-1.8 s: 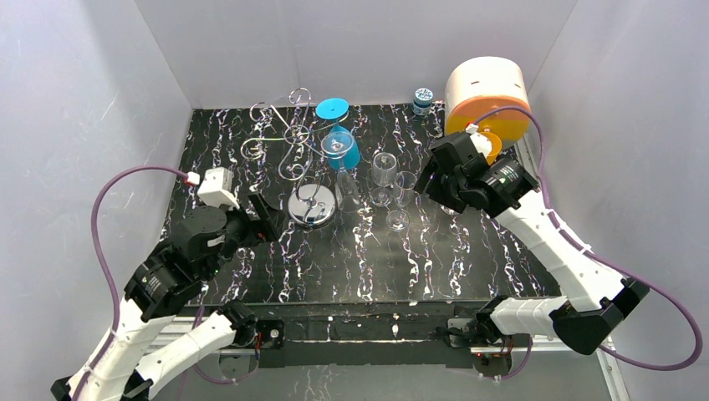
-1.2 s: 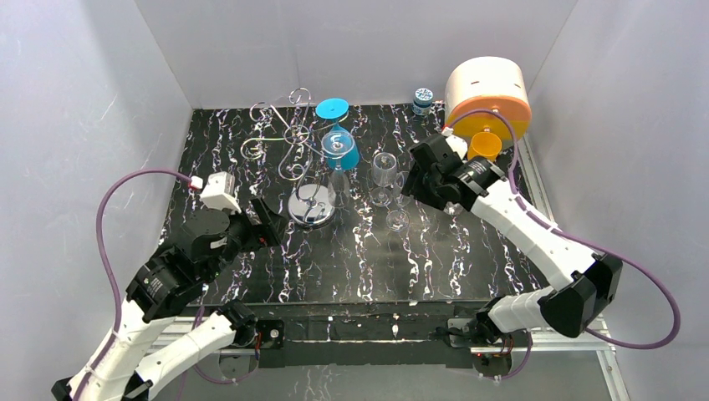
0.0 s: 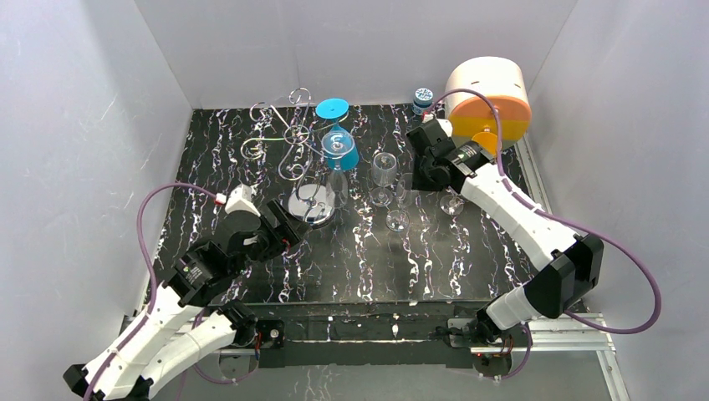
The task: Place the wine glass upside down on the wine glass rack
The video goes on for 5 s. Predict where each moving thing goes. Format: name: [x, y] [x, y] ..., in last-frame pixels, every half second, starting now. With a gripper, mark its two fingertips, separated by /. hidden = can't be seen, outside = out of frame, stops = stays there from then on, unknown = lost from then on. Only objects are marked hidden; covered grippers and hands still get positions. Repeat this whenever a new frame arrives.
slender clear wine glass: [402, 199] [401, 204] [374, 218] [346, 229] [335, 225] [328, 221] [324, 217] [319, 218] [313, 221] [303, 222] [294, 222]
robot's left gripper: [286, 239]/[309, 225] [286, 239]/[303, 218] [308, 246]/[317, 220] [316, 247]/[319, 224] [316, 240]/[315, 221] [316, 227]/[315, 218] [313, 213]/[311, 208] [310, 211]/[309, 207] [295, 210]/[294, 207] [280, 205]/[282, 203] [293, 202]/[296, 203]
robot's right gripper: [417, 185]/[423, 185] [422, 189]/[422, 189] [410, 206]/[410, 206] [368, 211]/[368, 211] [347, 211]/[347, 211] [340, 207]/[340, 207] [341, 208]/[341, 208] [336, 221]/[350, 207] [349, 219]/[370, 197] [329, 206]/[349, 189] [305, 195]/[324, 187]

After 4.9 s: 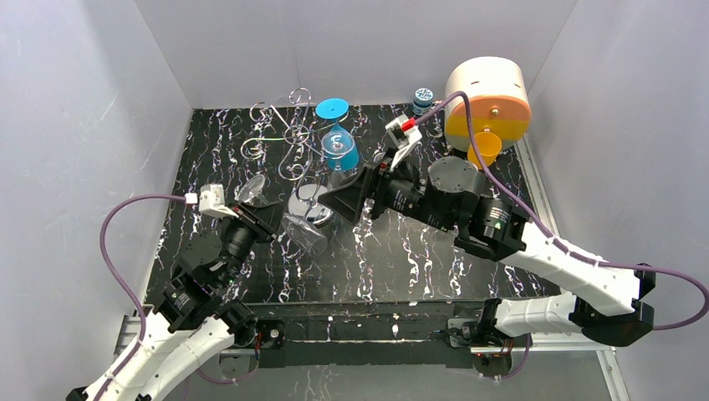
slender clear wine glass: [292, 222] [297, 223] [300, 222] [302, 222] [321, 204] [329, 182] [315, 180] [304, 181] [296, 183] [298, 184] [305, 185]
robot's left gripper: [283, 201]/[286, 201] [302, 203]/[305, 206] [310, 206]/[313, 209] [308, 209]/[311, 212] [307, 205]/[316, 215] [278, 206]/[301, 215] [255, 198]/[281, 197] [247, 200]/[272, 195] [243, 201]/[269, 195] [233, 202]/[259, 196] [230, 203]/[256, 195]
robot's right gripper: [319, 196]/[340, 183] [290, 194]/[309, 192] [292, 195]/[307, 197] [300, 190]/[304, 192] [303, 192]/[303, 192] [328, 175]/[328, 175] [319, 155]/[319, 155] [305, 155]/[305, 155] [291, 153]/[291, 153] [286, 160]/[286, 160] [298, 163]/[298, 163]

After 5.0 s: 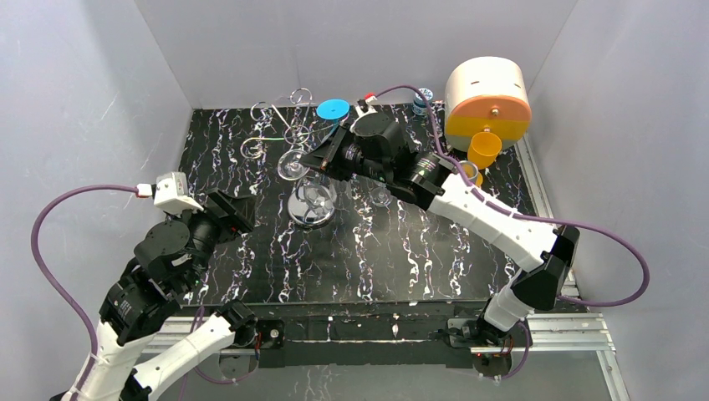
wide clear wine glass: [383, 177] [383, 177] [383, 177] [383, 177] [383, 177] [383, 177] [383, 177] [384, 179] [388, 183] [395, 183] [409, 173]
robot's left gripper: [229, 203]/[255, 195] [227, 202]/[253, 194] [225, 204]/[250, 194] [229, 203]/[253, 194] [230, 184]/[262, 172] [241, 180]/[274, 172] [243, 181]/[276, 174] [243, 181]/[276, 174] [236, 180]/[263, 178] [245, 165]/[269, 165] [344, 136]/[370, 138]
robot's right gripper: [302, 160]/[303, 161] [303, 159]/[309, 163] [307, 160]/[324, 172] [352, 161]/[376, 168] [408, 145]/[439, 154] [398, 158]/[420, 166] [392, 163]/[413, 168] [394, 168]/[406, 170] [403, 174]/[405, 174] [415, 176]/[417, 176] [437, 167]/[439, 167]

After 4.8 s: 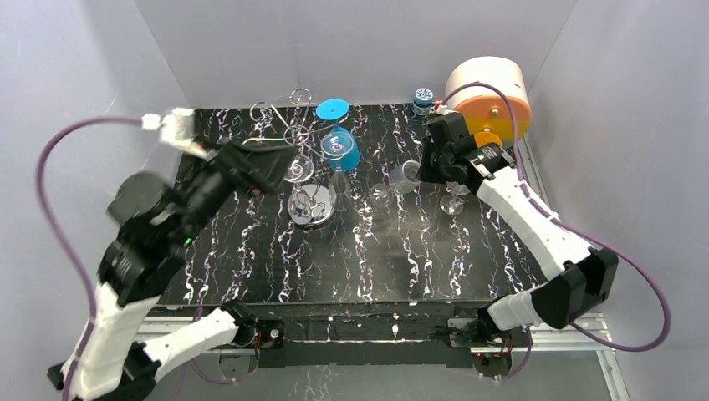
wide clear wine glass: [399, 183] [421, 163] [433, 133] [434, 106] [432, 101] [422, 105] [415, 109] [391, 103] [328, 73] hidden [233, 161]
robot's left gripper: [272, 145]/[299, 147] [354, 136]/[377, 134] [384, 125]/[403, 105] [429, 133]/[439, 113] [416, 106]/[420, 86] [409, 91]/[409, 89] [404, 93]/[404, 91] [376, 88]/[378, 87] [306, 45]/[310, 44] [233, 96]/[238, 95] [225, 156]/[229, 156]
robot's right gripper: [419, 175]/[421, 175] [444, 162]/[446, 162] [463, 138]/[465, 139] [464, 111]/[466, 112] [469, 109]/[470, 110] [454, 116]/[456, 116] [447, 118]/[456, 120] [453, 125]/[469, 128] [449, 124]/[467, 127] [442, 119]/[461, 123] [434, 118]/[453, 122]

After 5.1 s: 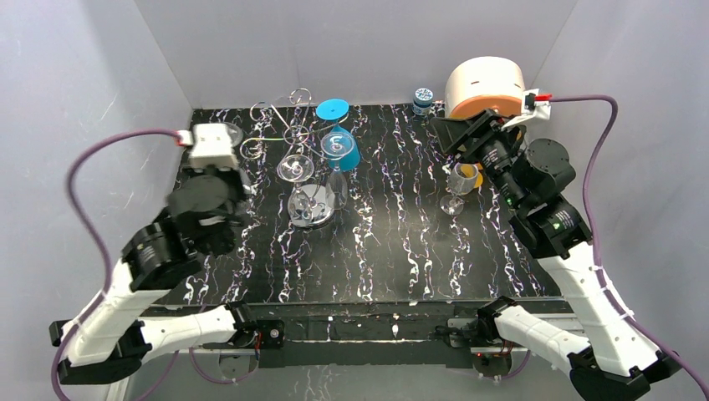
wide clear wine glass: [233, 161] [267, 183] [272, 188] [270, 186] [272, 179] [270, 172] [266, 167] [266, 166] [264, 170] [264, 178] [261, 176]
robot's left gripper: [227, 157]/[231, 156] [259, 175]/[263, 175] [278, 186]/[281, 186] [273, 181]/[276, 181] [270, 169]/[273, 169] [270, 163]/[273, 163] [268, 158]/[271, 158] [266, 155]/[269, 155] [265, 151]/[268, 151] [263, 163]/[266, 163] [261, 165]/[264, 166]
robot's right gripper: [434, 118]/[453, 122] [437, 118]/[456, 122] [436, 119]/[454, 123] [437, 120]/[454, 123] [439, 120]/[457, 124] [442, 122]/[460, 125] [442, 122]/[459, 126] [442, 123]/[459, 126] [438, 127]/[455, 129] [399, 136]/[416, 136] [331, 140]/[346, 142]

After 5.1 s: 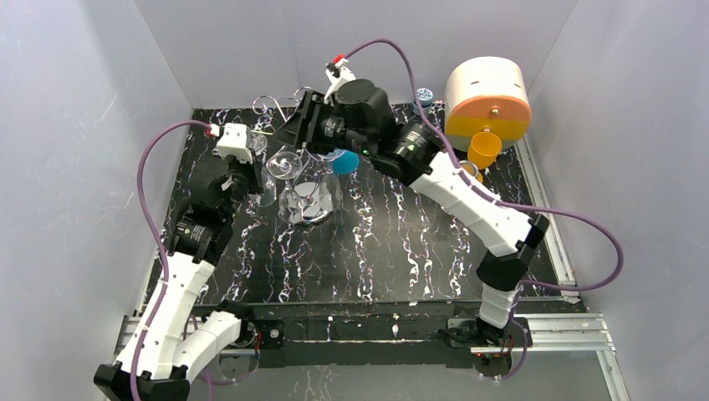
wide clear wine glass: [260, 175] [258, 172] [258, 173] [262, 168] [264, 160] [264, 159] [264, 160] [265, 164] stops
robot's left gripper: [257, 161]/[260, 161] [253, 159]/[256, 159] [254, 161]/[258, 162] [252, 161]/[256, 161] [229, 174]/[262, 172] [230, 170]/[245, 152] [249, 151]/[250, 142] [243, 149]/[243, 140] [246, 145]/[246, 140] [246, 139]/[246, 138] [246, 132]/[247, 131]
robot's right gripper: [274, 136]/[288, 139] [260, 136]/[276, 140] [249, 142]/[262, 147] [252, 142]/[252, 142] [261, 137]/[261, 137] [260, 135]/[260, 135] [264, 133]/[264, 133] [264, 138]/[264, 138] [265, 139]/[265, 139] [263, 135]/[269, 143] [271, 122]/[285, 141]

